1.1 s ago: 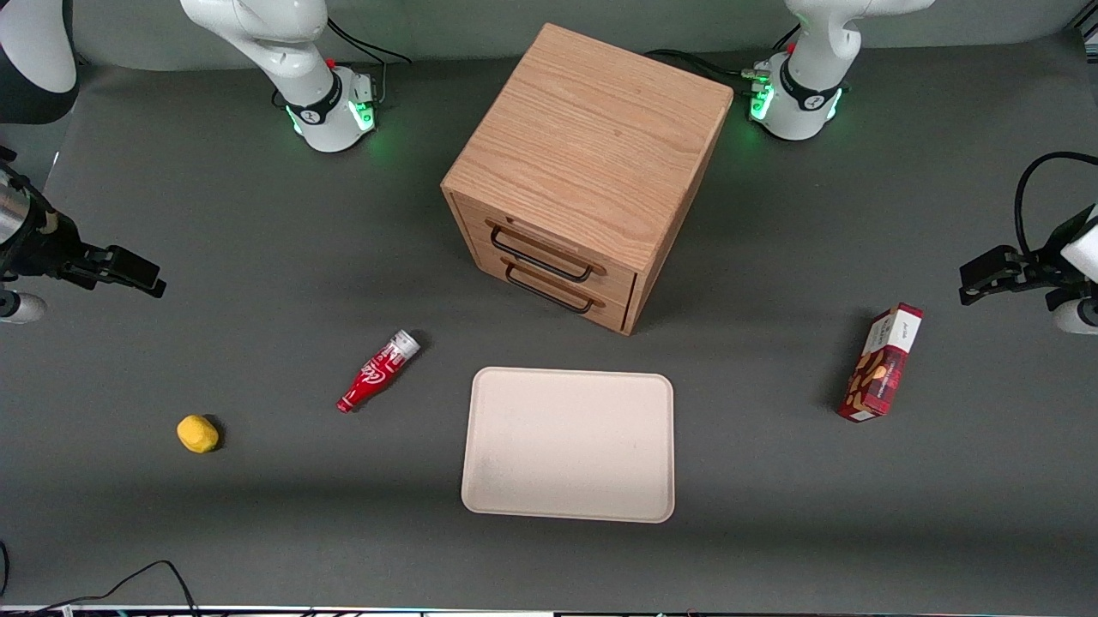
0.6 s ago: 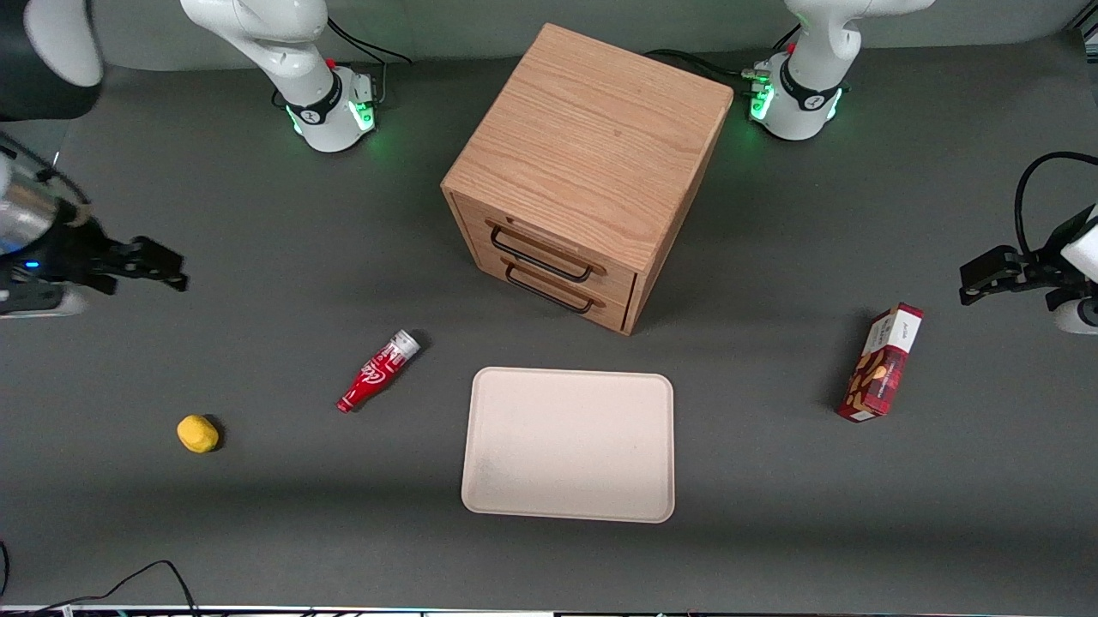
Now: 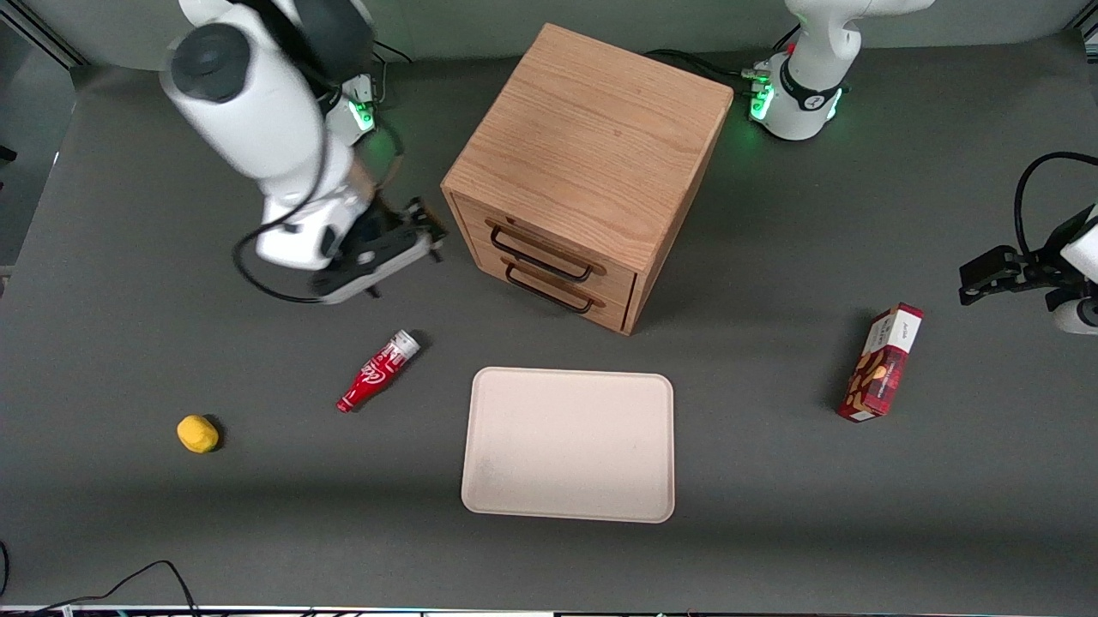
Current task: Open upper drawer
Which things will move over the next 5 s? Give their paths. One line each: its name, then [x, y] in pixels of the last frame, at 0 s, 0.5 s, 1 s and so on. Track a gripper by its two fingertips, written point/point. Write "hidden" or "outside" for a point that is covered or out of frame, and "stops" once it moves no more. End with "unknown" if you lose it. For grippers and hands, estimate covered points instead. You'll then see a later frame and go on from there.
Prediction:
wooden upper drawer with black handle: [570, 192] [570, 192] [570, 192] [569, 194] [561, 211] [535, 258] [514, 297] [512, 303] [509, 309] stops
gripper: [377, 292]/[434, 259] [478, 281]/[521, 239] [501, 301]/[532, 255] [502, 302]/[532, 256] [481, 330]/[510, 283] [447, 372]/[479, 325] [408, 421]/[445, 374] [398, 436]/[437, 391] [272, 432]/[328, 385] [127, 327]/[192, 312] [79, 286]/[150, 279]

